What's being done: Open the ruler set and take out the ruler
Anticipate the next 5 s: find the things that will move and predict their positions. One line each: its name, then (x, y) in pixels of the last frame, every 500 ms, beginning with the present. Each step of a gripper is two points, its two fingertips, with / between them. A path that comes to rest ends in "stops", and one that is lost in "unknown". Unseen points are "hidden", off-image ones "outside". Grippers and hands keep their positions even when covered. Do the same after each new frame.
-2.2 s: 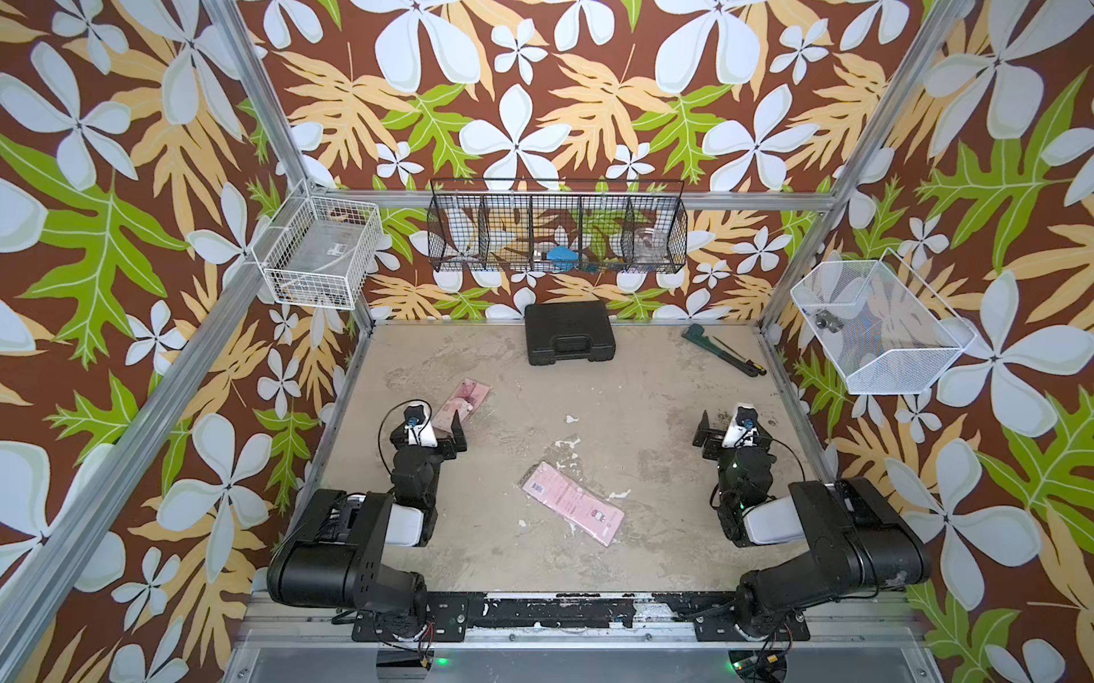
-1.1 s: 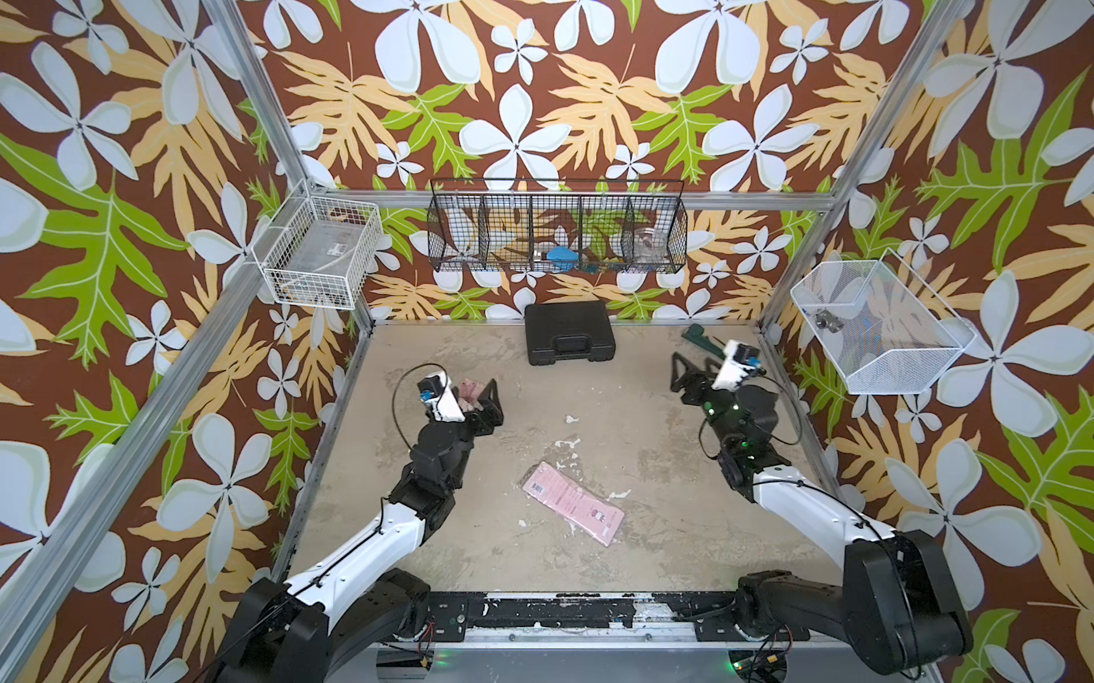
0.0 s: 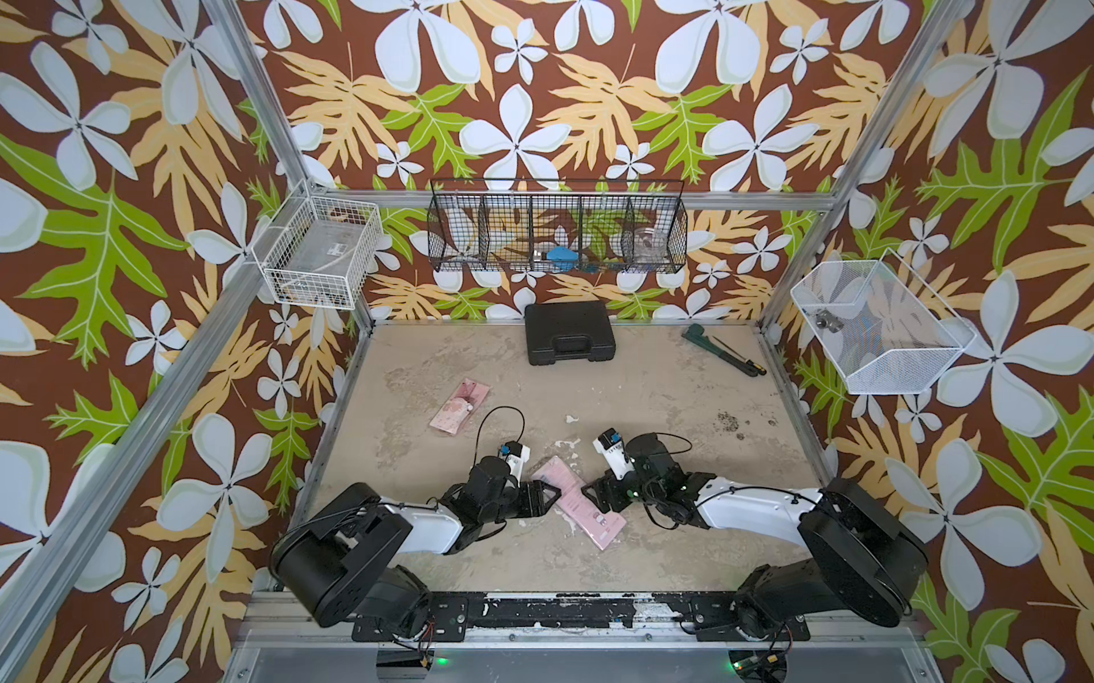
pink ruler set pouch: (578, 502) (584, 500) (589, 496) (594, 490) (579, 484) (576, 473) (574, 466) stops
robot's left gripper: (542, 495)/(560, 494) (545, 494)/(566, 494) (552, 492)/(572, 493) (552, 489)/(573, 490) (561, 480)/(574, 481) (571, 469)/(574, 469) (566, 463)/(569, 464) stops
robot's right gripper: (583, 490)/(605, 475) (583, 505)/(605, 491) (597, 488)/(599, 487) (602, 481)/(604, 480) (585, 476)/(587, 476) (585, 467)/(587, 467) (586, 461)/(588, 460) stops

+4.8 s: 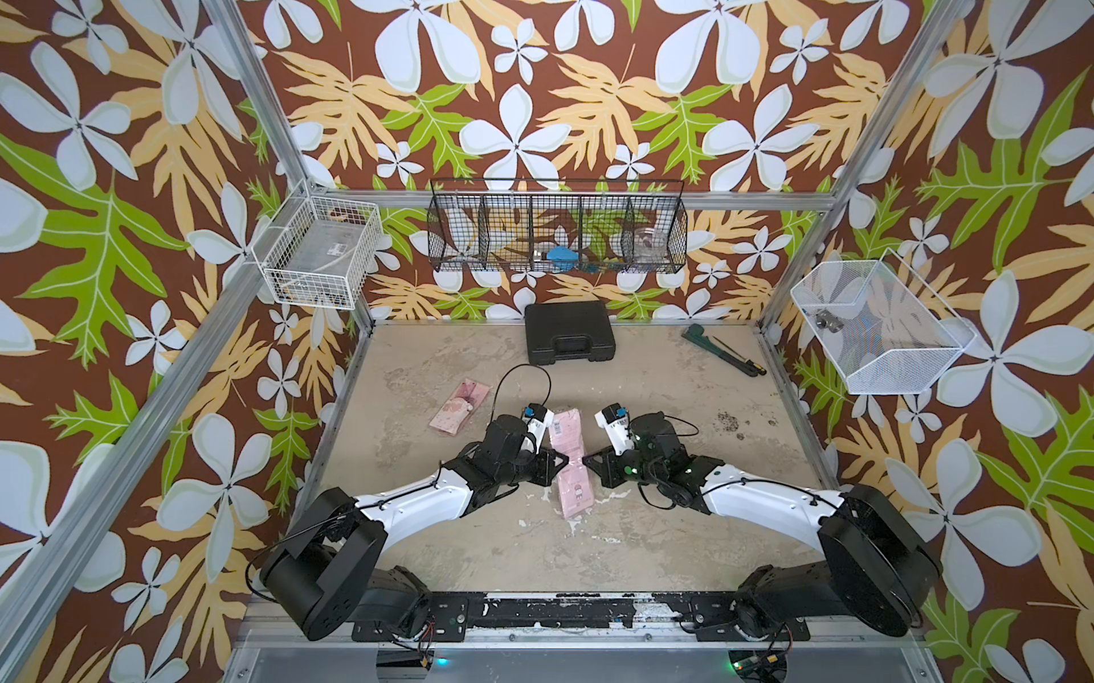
pink ruler set pouch: (571, 463) (576, 461) (569, 467) (548, 476) (547, 474) (547, 470) (553, 464) (553, 466) (553, 470) stops
robot's left gripper: (560, 462)/(563, 463) (563, 460)/(567, 461) (560, 465)/(564, 465) (536, 471)/(540, 471) (540, 469)/(544, 470) (543, 466)/(547, 467) (548, 462)/(551, 463) (548, 470)/(552, 471) stops
robot's right gripper: (588, 460)/(590, 459) (595, 459)/(597, 458) (597, 463)/(599, 463) (592, 470)/(607, 463) (559, 483)/(580, 466) (553, 469)/(562, 464) (568, 461)/(568, 461) (584, 463)/(587, 461) (578, 474)/(590, 465) (573, 471)/(576, 470) (575, 466)/(577, 465)

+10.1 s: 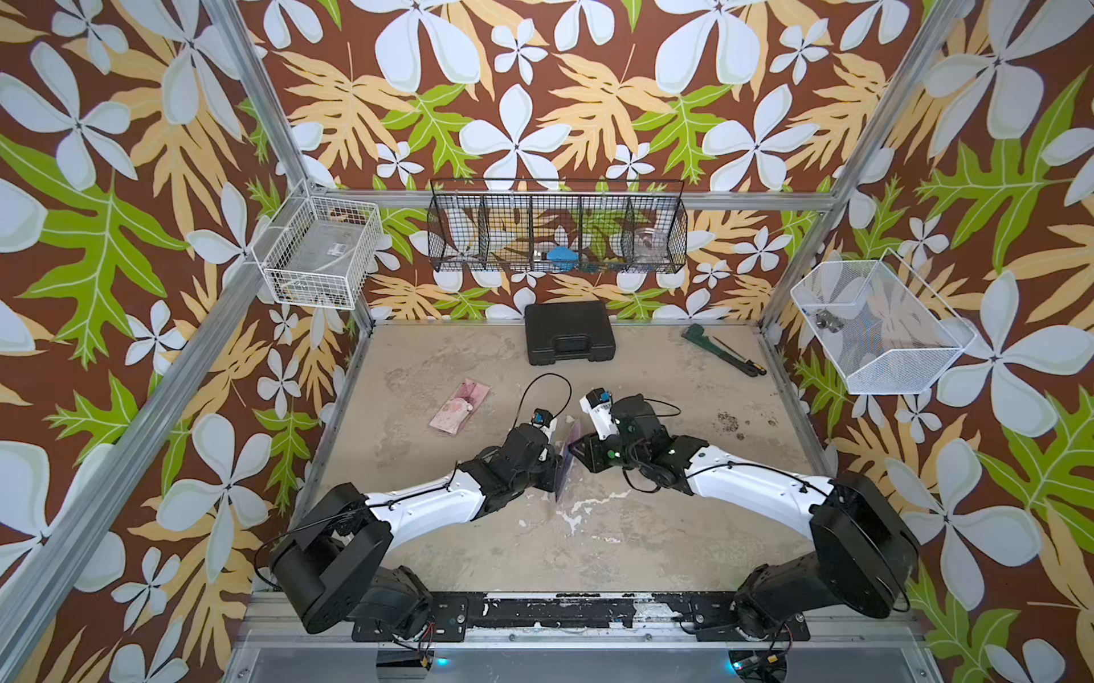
robot's right gripper: (569, 448)/(575, 446) (573, 465)/(580, 463) (566, 464)/(573, 462) (576, 455)/(588, 451) (568, 455)/(575, 452) (569, 463)/(579, 460) (564, 468)/(569, 467) (560, 470)/(567, 469) (562, 463)/(563, 463) (574, 459)/(577, 459) (572, 460)/(577, 459)

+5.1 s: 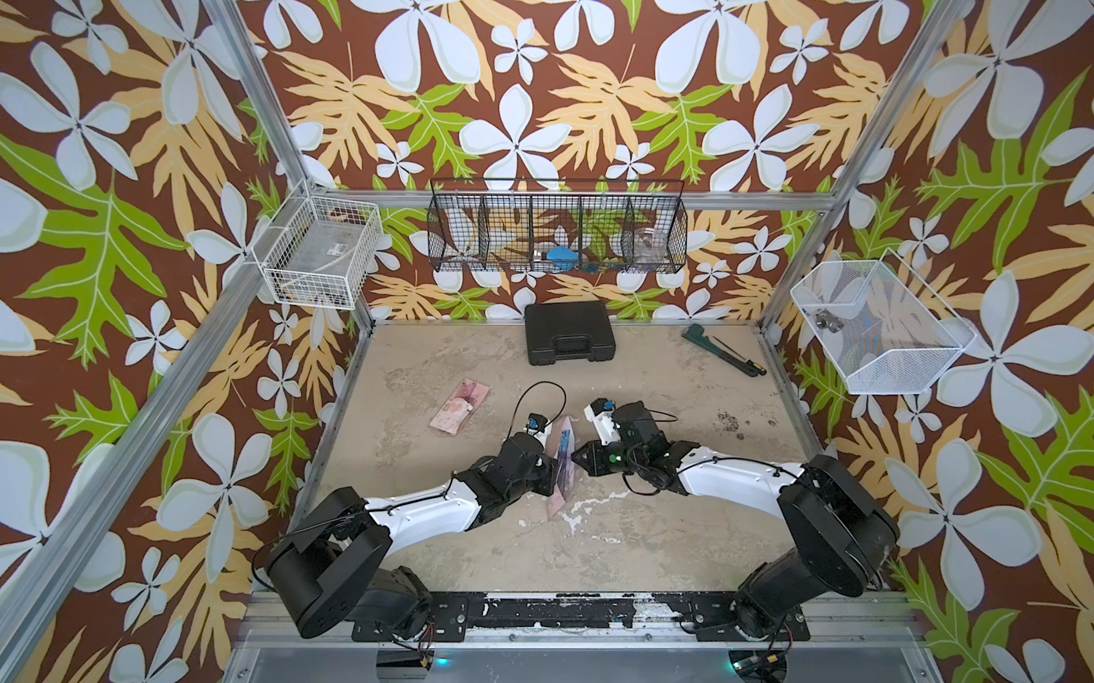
clear triangle ruler: hidden hidden (575, 447) (618, 412) (644, 409) (643, 415) (644, 417) (644, 417) hidden (644, 417) (644, 417)
robot's right gripper: (571, 458)/(575, 457) (571, 453)/(572, 453) (578, 439)/(578, 439) (636, 397)/(636, 397) (660, 394)/(660, 394) (658, 399)/(662, 407) (661, 384)/(673, 392) (589, 423)/(595, 422) (570, 447)/(576, 446) (567, 458)/(575, 456) (562, 460)/(570, 459)

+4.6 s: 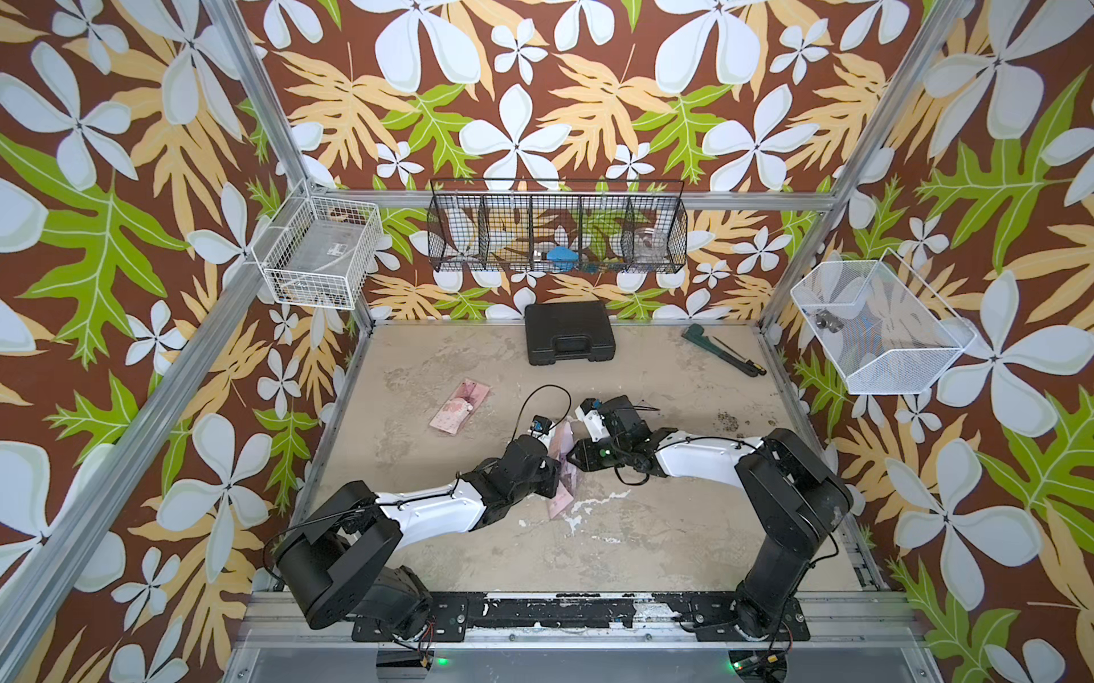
translucent pinkish ruler: hidden hidden hidden hidden hidden hidden (587, 448) (578, 456) (568, 466) stops
robot's right gripper: (567, 459)/(575, 457) (562, 459)/(569, 458) (567, 449)/(573, 448) (565, 457)/(573, 456) (560, 461)/(563, 460) (570, 449)/(571, 448) (595, 430)/(596, 430) (583, 444)/(583, 444) (576, 448)/(578, 448) (572, 450)/(574, 450) (566, 456)/(572, 456)

